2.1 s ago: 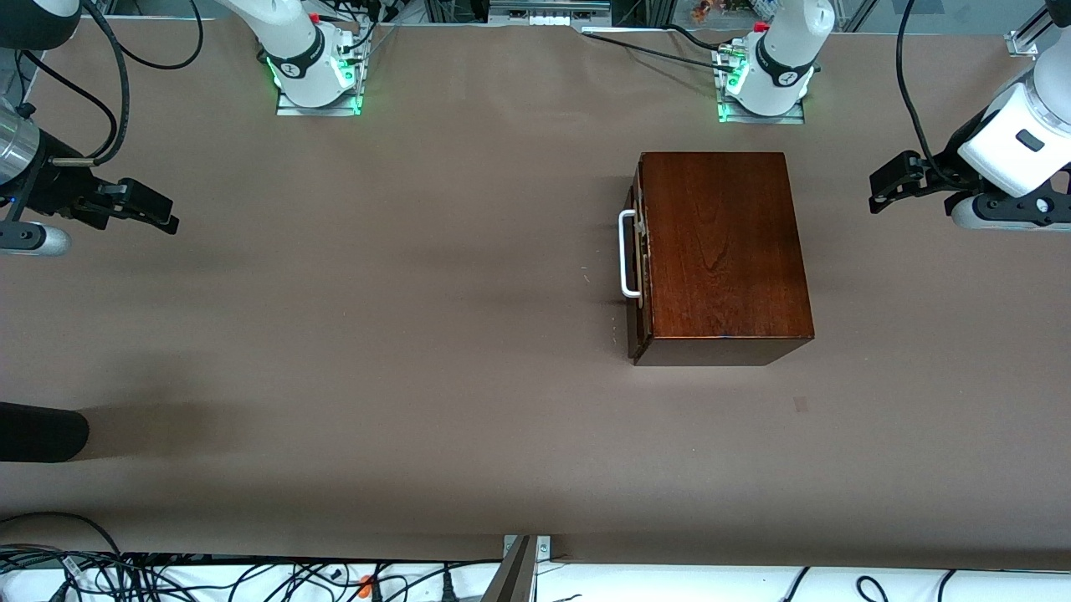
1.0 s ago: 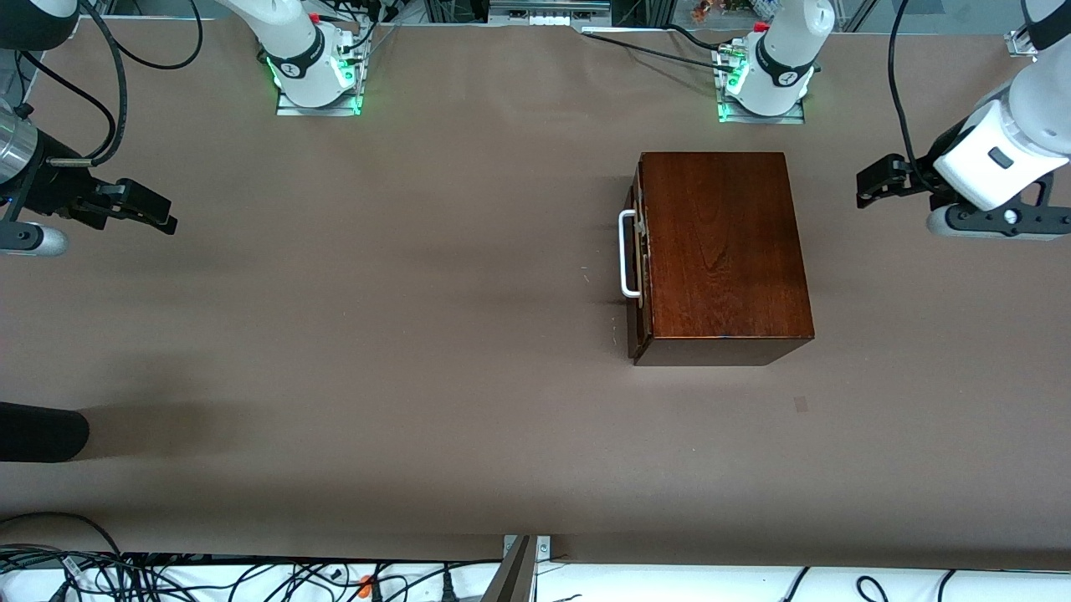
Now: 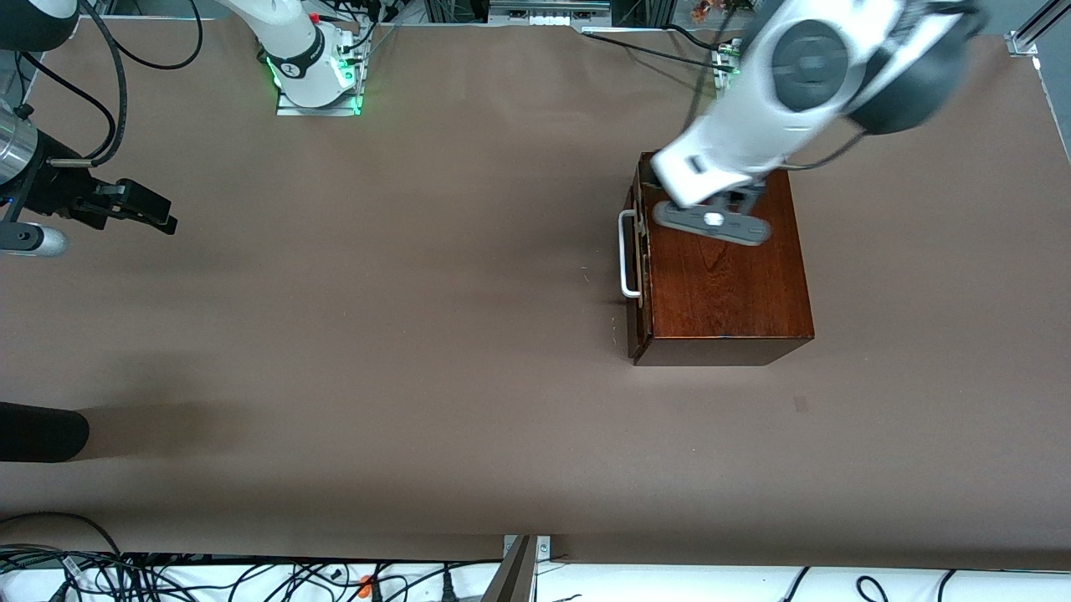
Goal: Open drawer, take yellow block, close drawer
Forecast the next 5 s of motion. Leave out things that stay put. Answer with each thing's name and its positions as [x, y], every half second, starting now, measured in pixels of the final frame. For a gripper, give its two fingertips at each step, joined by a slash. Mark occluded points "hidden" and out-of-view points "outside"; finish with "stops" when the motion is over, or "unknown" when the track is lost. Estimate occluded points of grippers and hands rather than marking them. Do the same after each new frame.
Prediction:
wooden drawer with white handle: [706, 254] [706, 254] [706, 254] [706, 254] [706, 254] [705, 254] [696, 254] [684, 254] [675, 254] [665, 254] [659, 254]
yellow block: hidden hidden hidden hidden hidden hidden [648, 226] [642, 226] [633, 226] [623, 226] [618, 226]
robot's left gripper: [659, 189]/[718, 203] [586, 188]/[637, 199] [577, 223]/[626, 230] [585, 239]/[632, 243] [583, 245]/[629, 248] [583, 246]/[627, 248] [573, 249]/[616, 250] [553, 249]/[597, 250] [541, 247]/[586, 249] [536, 247]/[581, 248] [528, 246]/[573, 248]
robot's right gripper: [107, 224]/[171, 227] [107, 225]/[171, 228] [107, 225]/[171, 228] [108, 223]/[172, 226] [108, 222]/[171, 226] [104, 222]/[167, 227] [102, 222]/[165, 226] [88, 223]/[151, 226] [83, 224]/[147, 227] [85, 240]/[148, 244] [94, 251]/[156, 254]

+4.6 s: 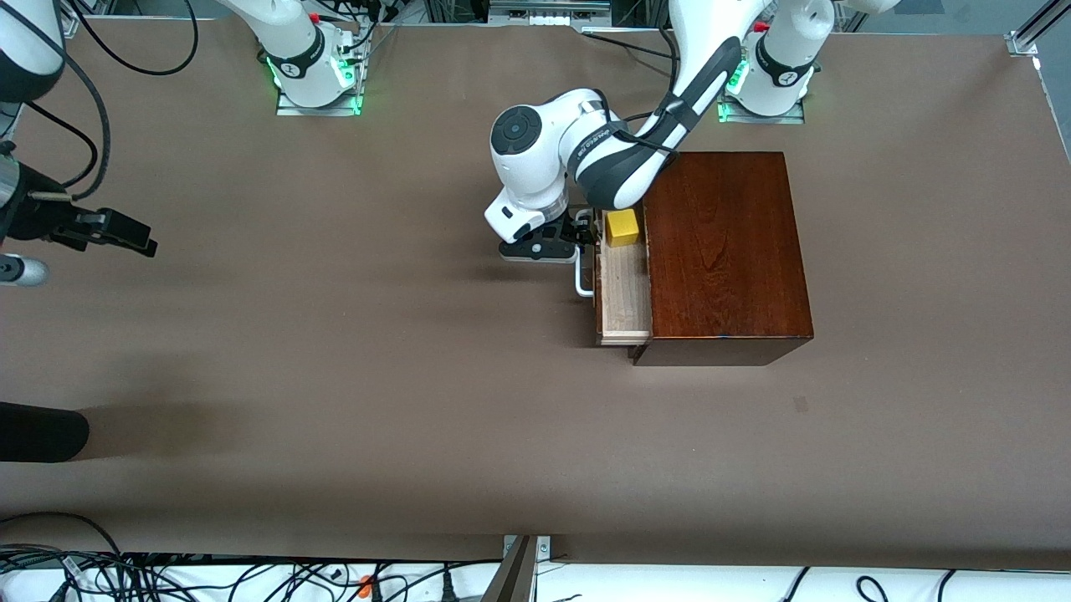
robot's left gripper: [535, 247]/[580, 248] [527, 246]/[572, 248] [526, 237]/[571, 242] [536, 224]/[587, 230] [647, 220]/[711, 226] [803, 228]/[873, 241] [878, 233]/[951, 240] [896, 227]/[968, 232] [894, 221]/[965, 226] stops
robot's right gripper: [89, 246]/[152, 250] [94, 252]/[157, 253] [96, 252]/[160, 248] [105, 252]/[168, 241] [167, 252]/[225, 224] [384, 220]/[426, 173] [549, 197]/[566, 148] [621, 207]/[623, 165] [632, 219]/[627, 178] [627, 226]/[622, 185] [621, 234]/[616, 193]

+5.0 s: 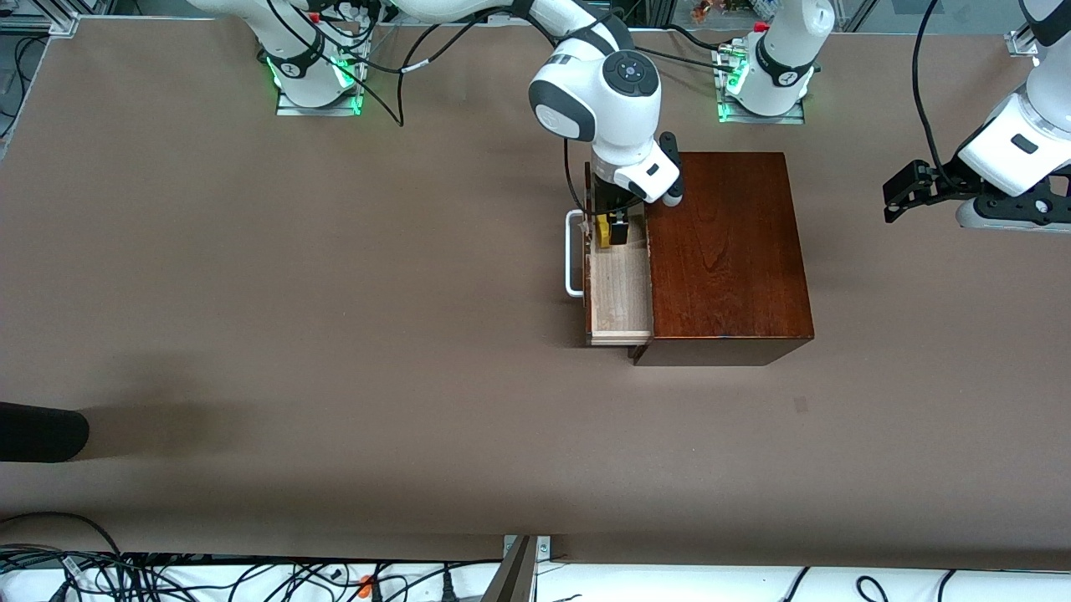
wooden drawer with white handle: [653, 254] [653, 254] [653, 254] [653, 254] [653, 254] [653, 254] [653, 254] [653, 254] [653, 254] [656, 254] [674, 254]
yellow block: [613, 227] [611, 225] [604, 223] [492, 231] [380, 239] [282, 252] [255, 273] [263, 289] [272, 298] stops
robot's left gripper: [890, 216]/[960, 221] [888, 213]/[957, 218] [888, 211]/[957, 216] [887, 211]/[957, 216] [855, 206]/[924, 215] [721, 172]/[770, 208] [621, 169]/[639, 221] [550, 196]/[545, 242] [550, 216]/[541, 259] [561, 225]/[550, 267] [581, 228]/[573, 271]
robot's right gripper: [621, 233]/[617, 192] [620, 229]/[617, 204] [619, 222]/[617, 197] [583, 206]/[588, 177] [429, 225]/[457, 196] [251, 252]/[287, 233] [234, 274]/[266, 263] [248, 294]/[276, 290] [264, 303]/[289, 300] [266, 304]/[293, 302] [238, 312]/[284, 307]

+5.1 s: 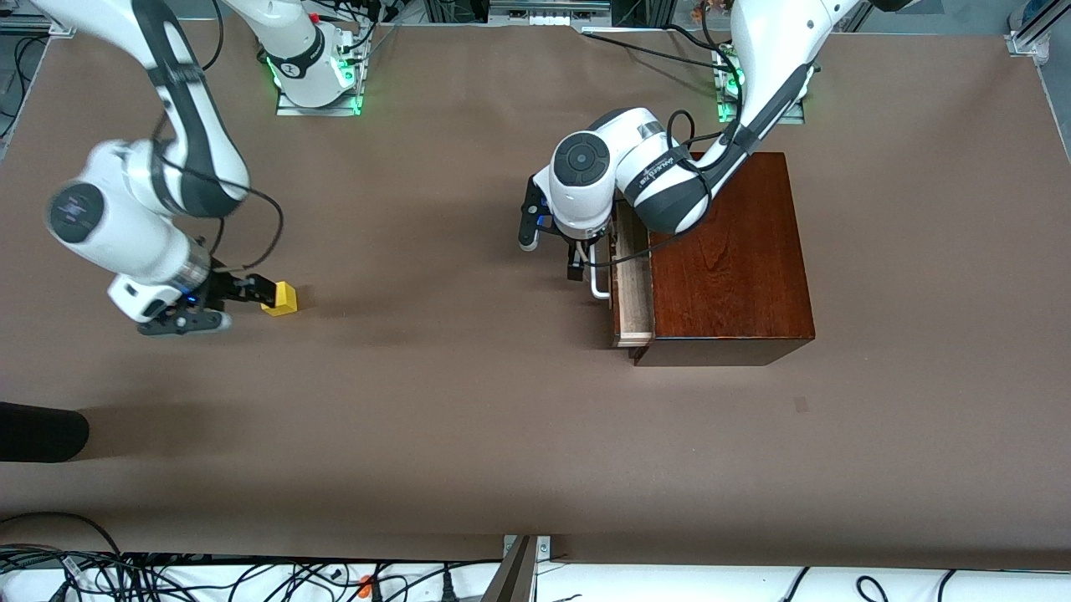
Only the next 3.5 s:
wooden drawer with white handle: [678, 254] [696, 254] stops
robot's left gripper: [584, 228]/[577, 271] [607, 242]/[603, 287] [608, 242]/[604, 287] [612, 210]/[615, 260] [709, 175]/[743, 227] [803, 204]/[859, 245] [868, 219]/[939, 233] [877, 219]/[947, 222]
robot's right gripper: [228, 310]/[275, 304] [163, 260]/[221, 251] [128, 203]/[191, 192] [120, 213]/[184, 202] [106, 213]/[170, 204] stops

